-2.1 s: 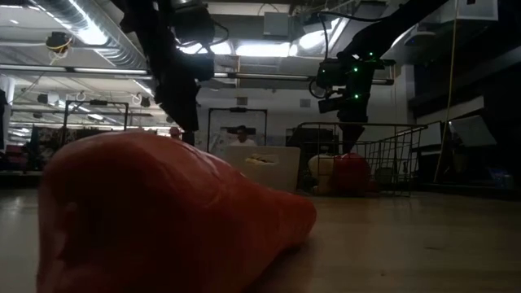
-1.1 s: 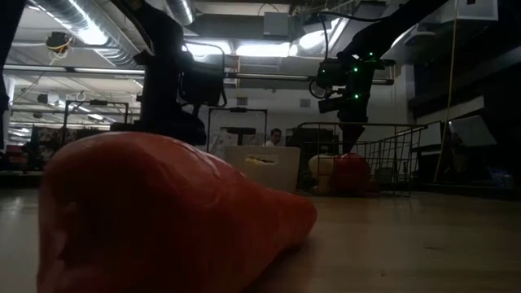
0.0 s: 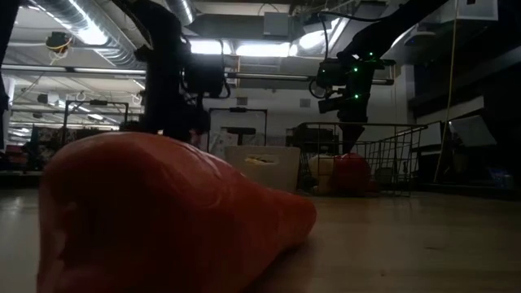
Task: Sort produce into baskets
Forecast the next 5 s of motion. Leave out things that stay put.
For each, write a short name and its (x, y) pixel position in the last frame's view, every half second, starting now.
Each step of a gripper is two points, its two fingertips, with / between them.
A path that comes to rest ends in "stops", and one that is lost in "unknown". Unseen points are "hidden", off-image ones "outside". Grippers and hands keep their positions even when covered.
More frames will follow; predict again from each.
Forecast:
small dark round produce: hidden hidden (251, 92) (263, 77) (265, 68) (269, 65) (272, 60) stops
robot's left gripper: (154, 176)/(164, 176) (207, 128)/(215, 123) (253, 95)/(260, 86) (263, 81)/(268, 71) (265, 74)/(270, 63) (267, 72)/(272, 60) (273, 65)/(278, 53) stops
robot's right gripper: (346, 153)/(346, 150) (344, 150)/(344, 147) (318, 115)/(314, 113) (287, 85)/(280, 77) (282, 71)/(274, 63) (281, 69)/(273, 63) (281, 69)/(273, 63) (281, 68)/(273, 63) stops

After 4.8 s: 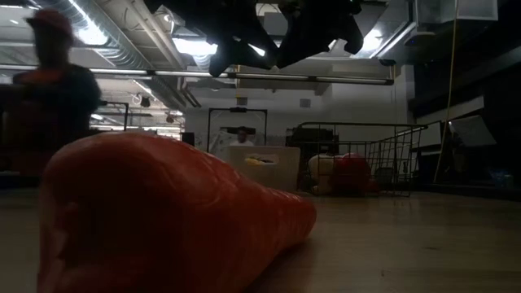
small dark round produce: (272, 60) (273, 61) (327, 113) hidden hidden hidden hidden hidden hidden hidden hidden
robot's left gripper: (272, 66)/(277, 54) (270, 71)/(278, 52) (257, 90)/(266, 77) (189, 132)/(198, 126) (151, 138)/(158, 136) (121, 154)/(130, 154) (63, 171)/(75, 177) (41, 174)/(54, 185) (51, 172)/(66, 182) (40, 166)/(57, 177) (25, 172)/(43, 185)
robot's right gripper: (278, 66)/(276, 65) (279, 68)/(277, 66) (335, 114)/(333, 113) (343, 132)/(342, 131) (345, 162)/(344, 161) (350, 166)/(347, 163) (349, 167)/(345, 163) (349, 167)/(345, 163) (345, 166)/(341, 162) stops

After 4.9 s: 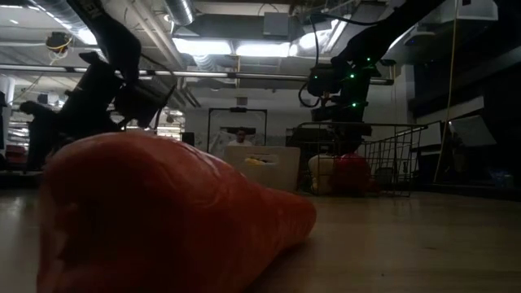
robot's left gripper: (33, 168)/(50, 181) (25, 178)/(42, 191) (34, 183)/(43, 190) (38, 185)/(42, 188) (51, 188)/(51, 188) (113, 173)/(113, 173) (191, 137)/(191, 137) (271, 100)/(271, 100) (332, 102)/(332, 102) (336, 109)/(341, 103) (329, 100)/(337, 90)
robot's right gripper: (342, 165)/(339, 163) (341, 165)/(339, 163) (341, 165)/(339, 163) (341, 165)/(339, 163) (341, 165)/(339, 163) (341, 165)/(339, 163) (342, 165)/(340, 162) (352, 162)/(349, 156) (351, 162)/(348, 157) (350, 163)/(348, 157) (351, 144)/(349, 139)

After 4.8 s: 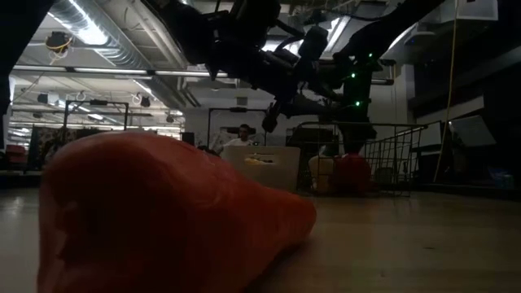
orange carrot: (159, 215) (159, 215) (159, 215) (159, 215) (159, 215) (159, 215) (159, 215) (147, 216) (141, 194) (196, 82) (278, 81)
robot's left gripper: (332, 110)/(340, 100) (315, 73)/(321, 65) (262, 16)/(264, 11) outside (135, 24)/(135, 24) (132, 47)/(132, 47) (134, 65)/(133, 65) stops
robot's right gripper: (352, 160)/(349, 154) (356, 119)/(354, 116) (360, 80)/(344, 87) (341, 63)/(315, 72) (322, 100)/(282, 104) (325, 162)/(277, 159) (329, 211)/(274, 204) (328, 237)/(275, 228) (309, 235)/(286, 233) (270, 110)/(258, 113) (321, 85)/(317, 84)

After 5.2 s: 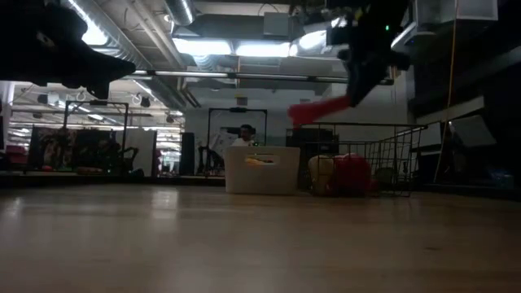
orange carrot: (317, 110) (327, 128) (330, 145) (331, 149) (344, 177) stops
robot's right gripper: (349, 104)/(347, 102) (360, 119)/(359, 118) (359, 137)/(359, 136) (360, 142)/(359, 141) (361, 142)/(360, 140) (362, 137)/(361, 136) (397, 100)/(393, 101) (401, 49)/(396, 57) (405, 85)/(404, 87) (401, 117)/(401, 117) (404, 120)/(404, 120)

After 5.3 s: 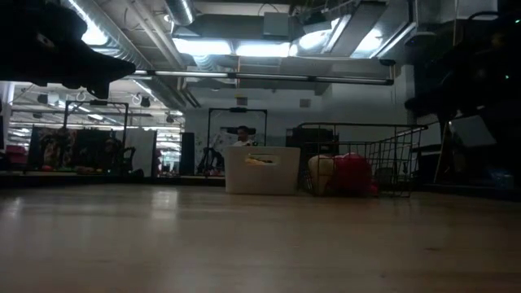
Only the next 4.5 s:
robot's right gripper: (406, 106)/(406, 106) (404, 100)/(404, 100) (403, 97)/(403, 97) (406, 93)/(406, 93) (409, 86)/(409, 86) (406, 82)/(406, 83) (404, 84)/(404, 84) (406, 82)/(406, 82) (417, 70)/(417, 70) (418, 68)/(418, 68)

